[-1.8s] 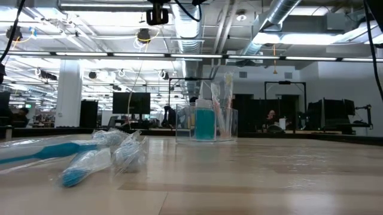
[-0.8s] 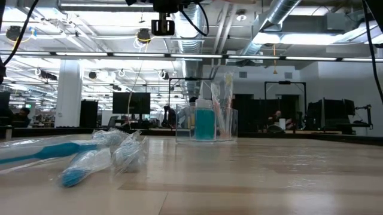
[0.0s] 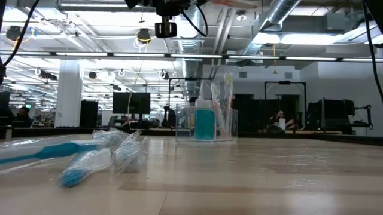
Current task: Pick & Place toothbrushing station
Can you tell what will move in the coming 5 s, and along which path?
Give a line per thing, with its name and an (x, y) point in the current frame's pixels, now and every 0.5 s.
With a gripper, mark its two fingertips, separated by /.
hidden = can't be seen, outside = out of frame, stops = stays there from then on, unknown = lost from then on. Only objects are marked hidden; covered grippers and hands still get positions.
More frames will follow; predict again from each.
wrapped orange toothbrush: (230, 2) (224, 5) (220, 7) hidden hidden (232, 35) (228, 64) (225, 93) (226, 105) (229, 106) (233, 106)
robot's left gripper: outside (189, 19)/outside (161, 0)/outside outside outside outside outside outside outside outside outside
robot's right gripper: (199, 7)/(199, 7) (202, 10)/(202, 10) outside outside outside (224, 33)/(225, 33) (213, 62)/(213, 62) (211, 71)/(212, 72) (210, 80)/(210, 80) (215, 85)/(216, 86) (212, 77)/(222, 84)

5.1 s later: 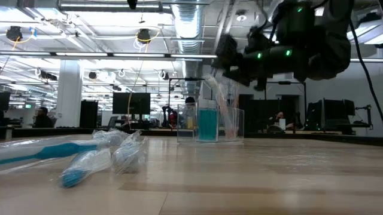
robot's left gripper: outside outside outside (154, 8)/outside (139, 35)/(148, 17) (129, 65)/(149, 47) (133, 99)/(153, 83) (157, 82)/(173, 66) (139, 99)/(148, 92) (90, 131)/(116, 120) (102, 135)/(125, 125)
robot's right gripper: (212, 69)/(222, 77) (225, 9)/(232, 22) outside outside outside outside outside outside outside outside outside

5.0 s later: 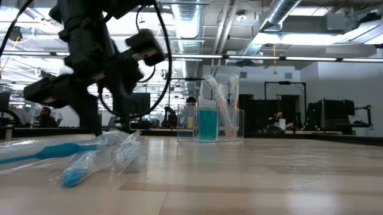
wrapped blue toothbrush: (59, 150) (54, 139) (61, 123) (114, 90) (166, 57) (185, 62) (197, 76) (201, 90) (203, 98) (203, 101) (202, 105)
wrapped blue toothbrush: (130, 153) (136, 153) (142, 153) (146, 153) (150, 152) stops
robot's left gripper: (102, 135)/(125, 125) (98, 144)/(120, 134) (116, 140)/(116, 139) (157, 77)/(157, 77) (163, 22)/(163, 22) (181, 15)/(181, 15) (197, 39)/(197, 39) (203, 57)/(203, 57) (204, 62)/(205, 60) (197, 57)/(204, 44) (153, 57)/(162, 42)

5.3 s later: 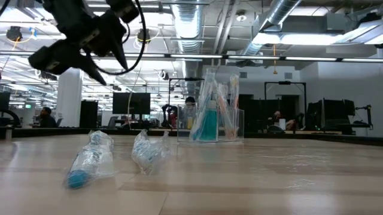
wrapped blue toothbrush: (91, 161) (91, 161) (64, 154) (53, 173) (53, 173) (53, 173) (105, 149) (157, 125) (168, 57) (174, 37) (189, 59)
wrapped blue toothbrush: (150, 152) (150, 152) (150, 152) (150, 152) (150, 152) (150, 152) (168, 152) (186, 152) stops
robot's left gripper: (107, 84)/(126, 70) (98, 125)/(127, 112) (90, 134)/(123, 121) (89, 121)/(121, 107) (70, 132)/(105, 121) (81, 151)/(116, 138) (116, 147)/(118, 146) (164, 101)/(164, 101) (160, 25)/(160, 25) outside (181, 22)/(181, 22)

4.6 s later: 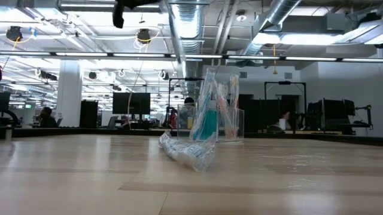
wrapped blue toothbrush: (176, 36) (192, 64) (192, 83) (192, 97) (190, 97) (192, 100) (194, 103) stops
robot's left gripper: outside (183, 27)/(183, 27) (189, 46)/(189, 46) (194, 64)/(194, 64) (192, 65)/(196, 56) (169, 27)/(172, 12) (155, 17)/(153, 1) (117, 52)/(106, 39) (135, 61)/(120, 51) (166, 63)/(149, 54) (187, 87)/(168, 79)

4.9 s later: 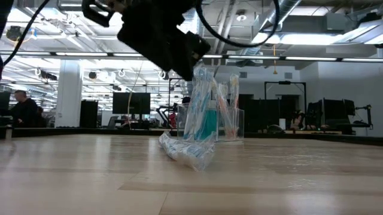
wrapped blue toothbrush: (188, 152) (188, 152) (188, 152) (188, 151) (187, 150) (198, 120) (213, 50) (207, 14) (197, 19) (190, 34) (191, 59)
robot's left gripper: (186, 77)/(168, 69) (197, 104)/(177, 98) (190, 136)/(164, 132) (210, 131)/(186, 128) (200, 176)/(176, 174) (203, 162)/(201, 161) (259, 13)/(259, 12) outside outside (192, 8)/(192, 8) (202, 30)/(202, 30)

